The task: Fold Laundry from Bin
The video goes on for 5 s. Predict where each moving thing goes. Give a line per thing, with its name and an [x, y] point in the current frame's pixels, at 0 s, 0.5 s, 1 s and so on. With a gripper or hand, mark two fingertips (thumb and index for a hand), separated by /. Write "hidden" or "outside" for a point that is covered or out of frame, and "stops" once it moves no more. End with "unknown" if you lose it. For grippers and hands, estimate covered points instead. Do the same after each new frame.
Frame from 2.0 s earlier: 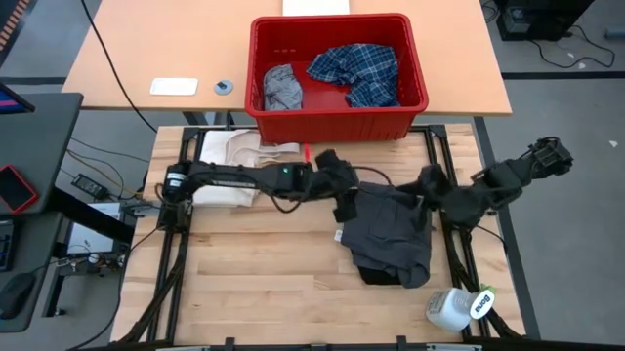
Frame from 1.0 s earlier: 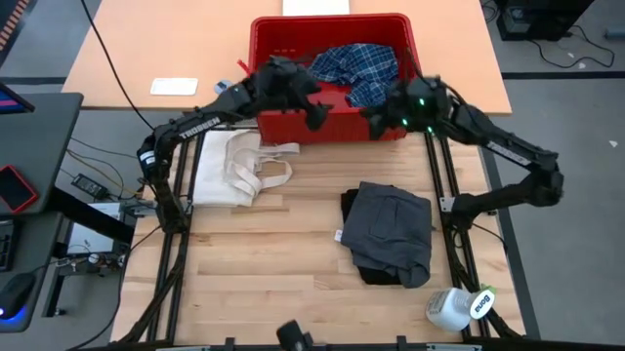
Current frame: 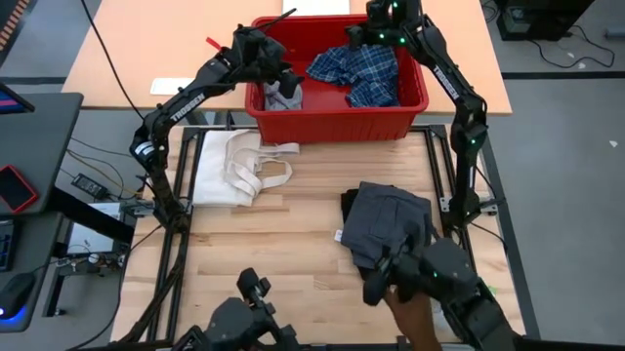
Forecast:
light grey shorts: [282, 90] [282, 90] [282, 90] [282, 90] [282, 90] [282, 90] [290, 86] [309, 86] [310, 77] [325, 81] [355, 111]
hand on the left: outside [274, 342]/[264, 324] [277, 334]/[266, 316] [281, 320]/[269, 304] [285, 306]/[273, 291] [287, 307]/[275, 292] [286, 302]/[279, 286] [296, 306]/[287, 290] [292, 308]/[282, 291] [290, 309]/[279, 292] outside
hand on the right: [385, 293]/[406, 278] [395, 280]/[416, 266] [394, 277]/[415, 263] [386, 281]/[407, 266] [378, 284]/[398, 269] [378, 291]/[397, 274] [388, 287]/[407, 271] [390, 294]/[409, 277] [402, 297]/[422, 281] [409, 298]/[430, 284] outside
robot's left gripper: [293, 66]/[305, 78] [291, 65]/[303, 76] [294, 68]/[306, 78] [301, 91]/[314, 97] [285, 85]/[299, 94] [284, 104]/[296, 112] [297, 100]/[299, 101] [314, 95]/[316, 97] [315, 75]/[317, 77] [316, 60]/[318, 62] [353, 117]/[353, 120]
robot's right gripper: [343, 31]/[345, 31] [354, 31]/[356, 31] [357, 45]/[362, 43] [350, 68]/[359, 66] [337, 48]/[345, 46] [336, 54]/[342, 51] [340, 52]/[347, 49] [342, 54]/[347, 52] [343, 57]/[349, 53] [366, 33]/[374, 27] [401, 38]/[411, 33]

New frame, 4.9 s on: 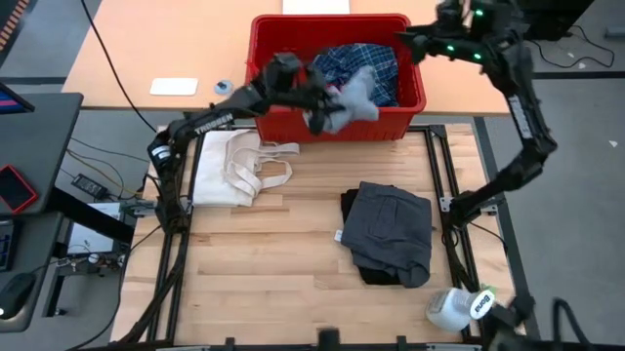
light grey shorts: [351, 101] [371, 152] [388, 197] [388, 218] [387, 223] [384, 224] [385, 224] [381, 220] [353, 230] [330, 238] [314, 247]
robot's left gripper: [345, 104]/[346, 106] [372, 157]/[372, 159] [391, 195]/[391, 197] [388, 234]/[389, 242] [389, 209]/[396, 231] [371, 198]/[380, 216] [378, 212]/[381, 222] [386, 202]/[386, 202] [353, 201]/[353, 201] [334, 185]/[334, 186] [295, 217]/[295, 218]
robot's right gripper: [395, 36]/[404, 31] [412, 63]/[419, 58] [435, 92]/[439, 85] [432, 128]/[435, 120] [402, 180]/[402, 171] [400, 204]/[402, 194] [394, 188]/[398, 178] [398, 201]/[396, 189] [379, 184]/[374, 169] [367, 199]/[362, 186] [346, 197]/[341, 182]

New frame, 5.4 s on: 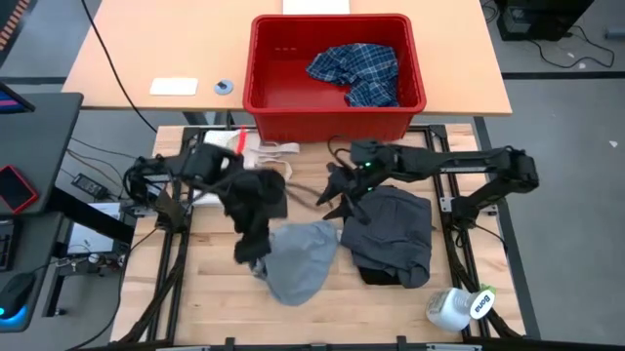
light grey shorts: [296, 259] [309, 226] [322, 194] [334, 166] [331, 161] [327, 150] [326, 139] [322, 149] [321, 154] [328, 142] [336, 131]
robot's left gripper: [269, 252]/[269, 252] [313, 213]/[313, 213] [331, 143]/[332, 143] [332, 97]/[333, 97] [330, 83]/[330, 83] [322, 68]/[323, 68] [321, 67]/[321, 67] [324, 64]/[324, 65] [319, 56]/[319, 56] [317, 54]/[318, 54] [332, 49]/[332, 49]
robot's right gripper: [324, 219]/[317, 205] [324, 216]/[316, 201] [350, 207]/[344, 188] [361, 189]/[362, 171] [355, 182]/[355, 164] [344, 204]/[341, 185] [336, 161]/[339, 144] [333, 181]/[333, 165] [339, 211]/[334, 194] [331, 193]/[328, 170] [321, 222]/[315, 192]

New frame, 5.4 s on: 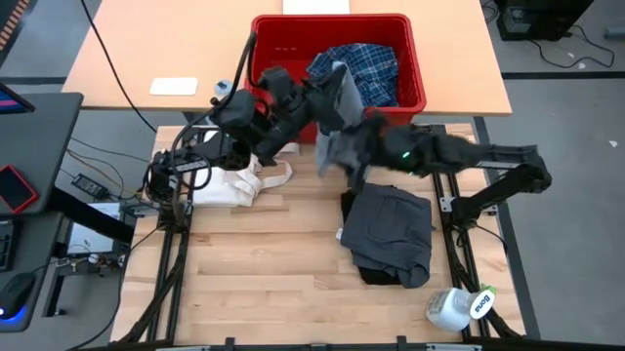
light grey shorts: [342, 122] [334, 126] [326, 129] [332, 120] [326, 124] [324, 130] [325, 125] [320, 118] stops
robot's left gripper: [342, 64]/[343, 65] [342, 60]/[342, 60] [330, 40]/[330, 40] [323, 37]/[323, 37] [324, 38]/[324, 38] [324, 38]/[325, 39] [319, 33]/[319, 33] [313, 28]/[313, 28] stops
robot's right gripper: [328, 160]/[337, 134] [349, 167]/[353, 140] [335, 196]/[339, 170] [335, 191]/[340, 166] [335, 164]/[342, 139] [335, 183]/[338, 158] [331, 184]/[332, 171] [333, 188]/[333, 181] [323, 194]/[324, 177] [324, 187]/[327, 170] [315, 192]/[316, 175]

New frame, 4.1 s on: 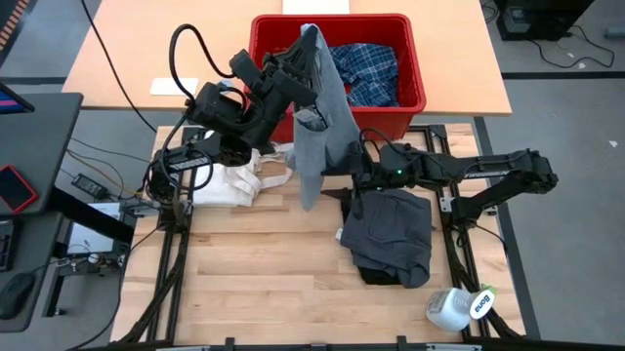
light grey shorts: [323, 120] [320, 119] [322, 120] [324, 119] [322, 130] [353, 178] [372, 195] [385, 202] [379, 197] [359, 185] [355, 234]
robot's left gripper: [312, 27]/[312, 27] [312, 28]/[313, 29] [313, 28]/[313, 28] [312, 27]/[313, 28] [319, 32]/[319, 32] [341, 110]/[343, 112] [318, 160]/[329, 168] [362, 174]/[370, 188] [358, 123]/[362, 138] [326, 113]/[327, 131] [288, 98]/[289, 117]
robot's right gripper: [321, 192]/[322, 174] [322, 182]/[326, 165] [316, 196]/[316, 180] [310, 181]/[313, 165] [319, 177]/[320, 176] [382, 195]/[382, 195] [412, 205]/[412, 205] [410, 203]/[410, 203] [463, 136]/[462, 135] [424, 44]/[423, 43] [344, 223]/[343, 223]

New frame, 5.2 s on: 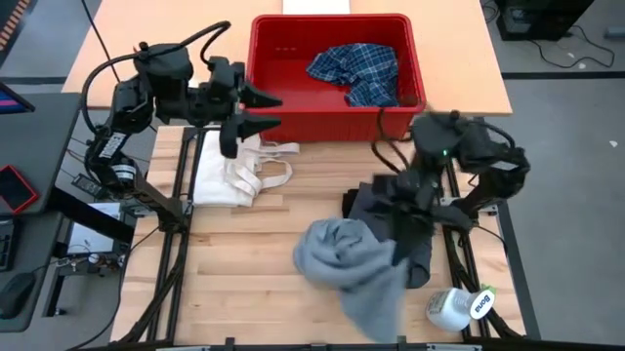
light grey shorts: [357, 270] [357, 252] [364, 259] [369, 265] [367, 264] [365, 263] [365, 264] [360, 245] [354, 225] [352, 236] [356, 245]
robot's left gripper: [283, 104]/[283, 122] [331, 169]/[328, 185] [358, 210]/[354, 223] [389, 244]/[382, 256] [381, 255]/[377, 261] [360, 207]/[360, 208] [369, 242]/[364, 253] [373, 256]/[371, 260] [342, 179]/[342, 180] [323, 227]/[323, 228] [324, 225]/[324, 227]
robot's right gripper: [392, 262]/[391, 262] [424, 236]/[424, 235] [442, 262]/[442, 261] [448, 266]/[448, 266] [444, 263]/[444, 263] [435, 256]/[434, 255] [431, 253]/[431, 252] [428, 250]/[428, 250] [413, 232]/[413, 231] [388, 223]/[389, 222] [415, 227]/[416, 226]

